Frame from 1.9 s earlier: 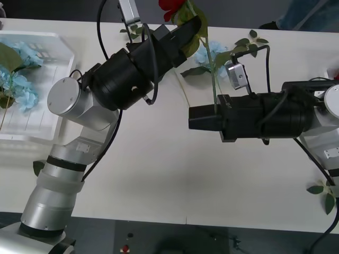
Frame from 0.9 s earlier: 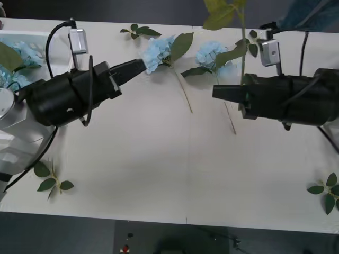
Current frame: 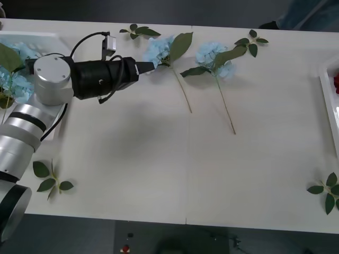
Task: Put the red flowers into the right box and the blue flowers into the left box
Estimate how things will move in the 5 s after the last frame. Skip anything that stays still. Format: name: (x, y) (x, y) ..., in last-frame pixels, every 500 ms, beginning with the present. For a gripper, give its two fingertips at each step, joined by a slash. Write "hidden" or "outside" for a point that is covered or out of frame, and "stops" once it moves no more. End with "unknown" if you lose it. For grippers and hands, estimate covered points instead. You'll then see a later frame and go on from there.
blue hydrangea with two leaves: (216, 72) (216, 72) (216, 72) (216, 72) (216, 72) (216, 72) (215, 72) (215, 72) (215, 72) (233, 63) (251, 54)
robot's left gripper: (153, 66)/(139, 75) (174, 71)/(158, 84) (168, 73)/(149, 92) (184, 83)/(163, 99) (185, 98)/(163, 110) (185, 89)/(163, 98) (189, 92)/(166, 97) (192, 98)/(170, 100) (195, 96)/(174, 97) (185, 93)/(164, 96) (154, 98)/(133, 101)
robot's right gripper: outside outside outside outside (317, 97)/(338, 97) (238, 77)/(261, 74) (208, 83)/(233, 79) (201, 88)/(225, 85) (209, 82)/(213, 82) (216, 72)/(216, 72) (248, 66)/(248, 66)

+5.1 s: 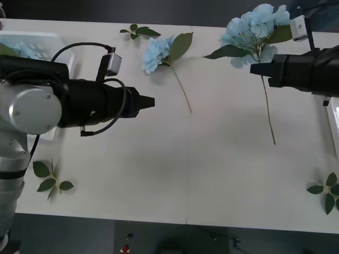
blue hydrangea with two leaves: (255, 52) (210, 45) (177, 41) (164, 41) (162, 41) (147, 41) (99, 31) (51, 19) (38, 29) hidden hidden
robot's left gripper: (152, 101)/(131, 102) (162, 110)/(149, 96) (172, 117)/(165, 101) (190, 132)/(184, 118) (203, 114)/(201, 111) (200, 113)/(200, 113) (145, 103)/(145, 103) (82, 69)/(81, 69) (51, 81)/(51, 81) outside outside
robot's right gripper: (252, 68)/(252, 68) (205, 65)/(205, 65) (164, 65)/(164, 65) (159, 61)/(159, 61) (159, 61)/(159, 61) (159, 61)/(159, 61) (157, 58)/(170, 52) (218, 54)/(234, 52) (271, 82)/(290, 79) (297, 74)/(297, 63) (310, 84)/(303, 60)

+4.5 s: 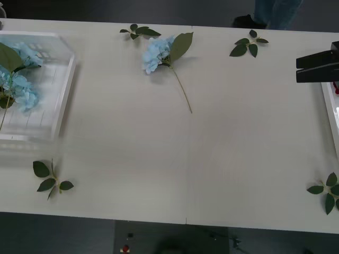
robot's left gripper: outside outside (0, 88)/outside (82, 73)/(53, 65) (138, 79)/(115, 74) (184, 87)/(158, 81) (207, 100)/(182, 93) (205, 99)/(181, 92) (198, 101)/(175, 93) (193, 106)/(171, 97) (195, 110)/(175, 100)
robot's right gripper: (297, 74)/(297, 63) (310, 84)/(303, 60) (301, 86)/(295, 58) (298, 86)/(292, 58) stops

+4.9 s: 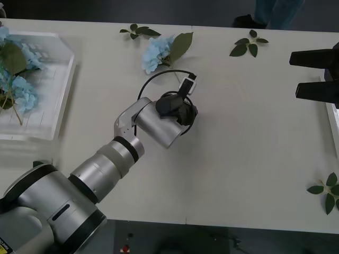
blue hydrangea with broad leaf: (169, 61) (165, 58) (162, 55) (161, 55) (161, 55) (163, 55) (162, 60) (157, 72) (144, 102) (139, 113) (139, 113)
robot's left gripper: (196, 110)/(176, 100) (191, 108)/(178, 101) (183, 104)/(183, 104) (189, 105)/(176, 98) (187, 103)/(173, 95) (183, 102)/(176, 99) (175, 100)/(174, 100) (147, 121)/(147, 121) (118, 159)/(117, 159) (116, 151)/(94, 143) (142, 125)/(116, 118)

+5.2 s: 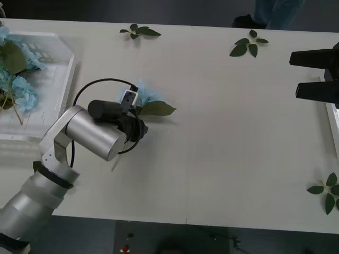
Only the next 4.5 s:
blue hydrangea with broad leaf: (139, 113) (139, 113) (73, 74) (8, 34) hidden (12, 105) (17, 114) (19, 117) stops
robot's left gripper: (146, 129)/(121, 120) (138, 127)/(130, 124) (112, 100)/(112, 100) (0, 57)/(0, 57) outside outside (66, 84)/(56, 79) (111, 93)/(104, 76) (150, 91)/(142, 70) (164, 91)/(157, 68)

